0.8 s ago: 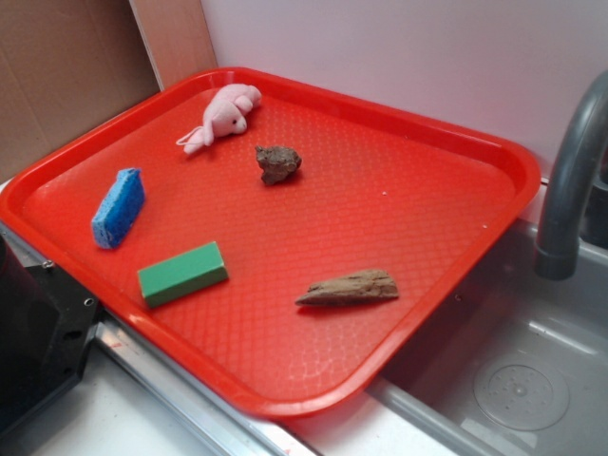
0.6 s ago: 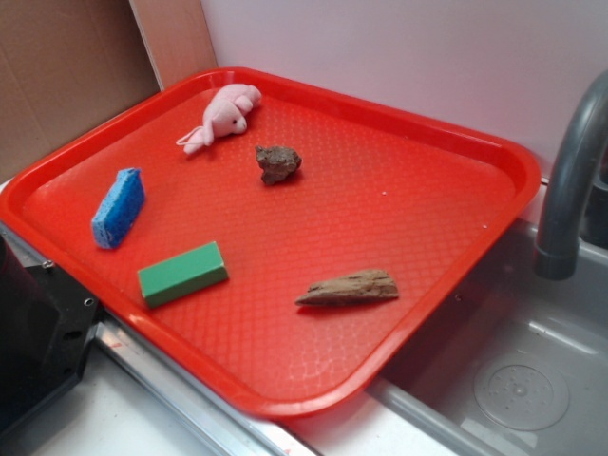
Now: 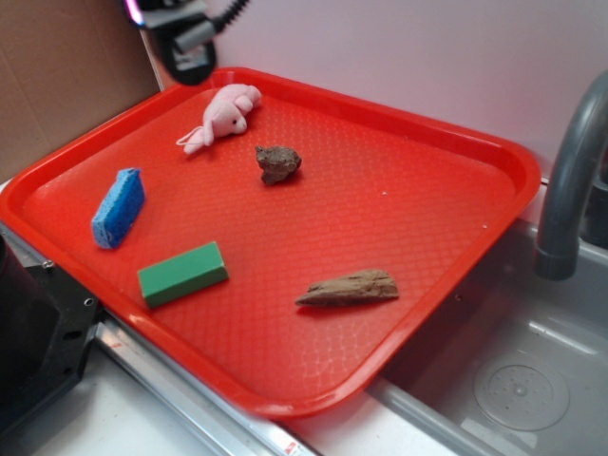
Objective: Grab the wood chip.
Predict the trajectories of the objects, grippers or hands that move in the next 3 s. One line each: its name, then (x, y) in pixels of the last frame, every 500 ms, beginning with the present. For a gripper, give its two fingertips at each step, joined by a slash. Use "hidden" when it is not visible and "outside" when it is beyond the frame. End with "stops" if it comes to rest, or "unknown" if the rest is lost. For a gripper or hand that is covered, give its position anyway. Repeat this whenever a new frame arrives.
brown wood chip: (351, 289) (351, 289) (351, 289) (351, 289) (365, 296) (307, 217) (249, 137)
robot's right gripper: (194, 46)/(227, 86) (327, 108)/(335, 174) (333, 145)/(337, 214) (353, 279)/(350, 354) (399, 289)/(397, 353) (377, 253)/(378, 294) (277, 135)/(288, 169)

